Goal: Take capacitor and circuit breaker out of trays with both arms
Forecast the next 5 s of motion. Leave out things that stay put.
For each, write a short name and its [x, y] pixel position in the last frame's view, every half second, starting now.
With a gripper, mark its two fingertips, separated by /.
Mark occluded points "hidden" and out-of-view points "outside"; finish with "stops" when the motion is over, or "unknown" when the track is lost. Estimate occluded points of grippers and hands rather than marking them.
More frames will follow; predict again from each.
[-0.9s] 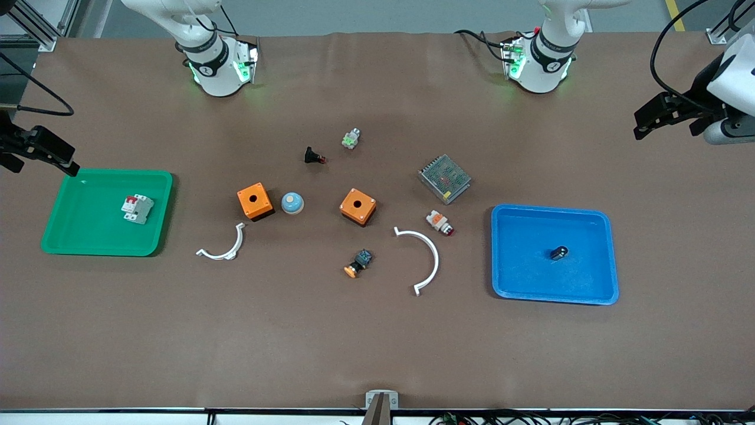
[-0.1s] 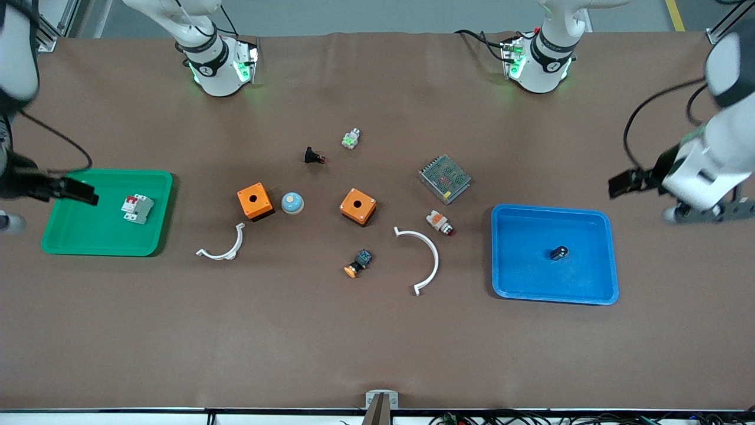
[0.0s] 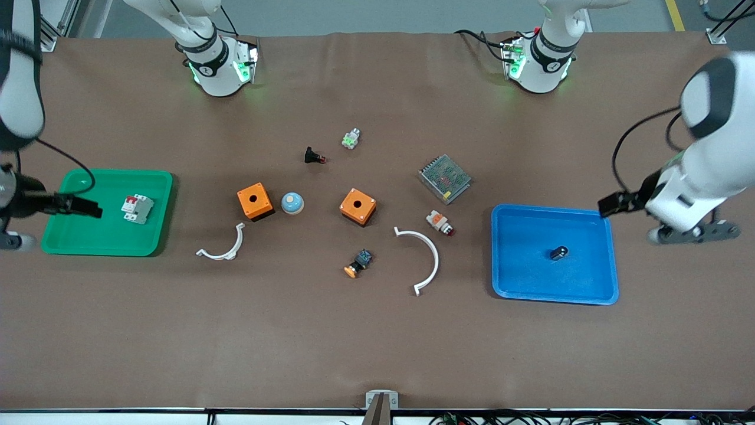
white circuit breaker: [137, 209] [137, 209] [137, 209] [147, 212] [179, 228] [252, 247] [269, 259] stops
small black capacitor: [558, 253] [558, 253] [558, 253] [554, 254] [554, 253] [535, 238] [464, 211] [410, 189] hidden hidden [394, 178]
robot's left gripper: [604, 212]/[646, 209] [566, 253]/[598, 250] [550, 261]/[569, 259] [548, 258]/[564, 256] [551, 256]/[562, 255] [539, 248]/[551, 247] [461, 214]/[473, 211] [409, 190]/[419, 186] [389, 184]/[399, 179] [384, 186]/[401, 175] [408, 231]/[437, 216]
robot's right gripper: [57, 209]/[99, 212] [85, 218]/[117, 221] [116, 211]/[144, 214] [134, 211]/[146, 211] [162, 230]/[177, 231] [255, 247]/[267, 252] [253, 255]/[271, 265] [159, 246]/[190, 262] [82, 209]/[120, 219] [80, 174]/[118, 181] [42, 175]/[86, 183]

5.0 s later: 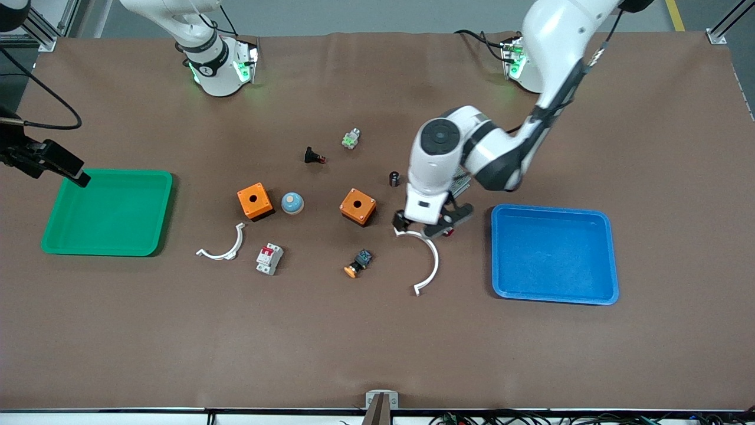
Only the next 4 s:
robot's left gripper: [405, 228]/[433, 213] [505, 254]/[544, 240] [607, 216]/[658, 210] [630, 167]/[680, 161] [628, 156]/[678, 151] [623, 155]/[673, 150] stops

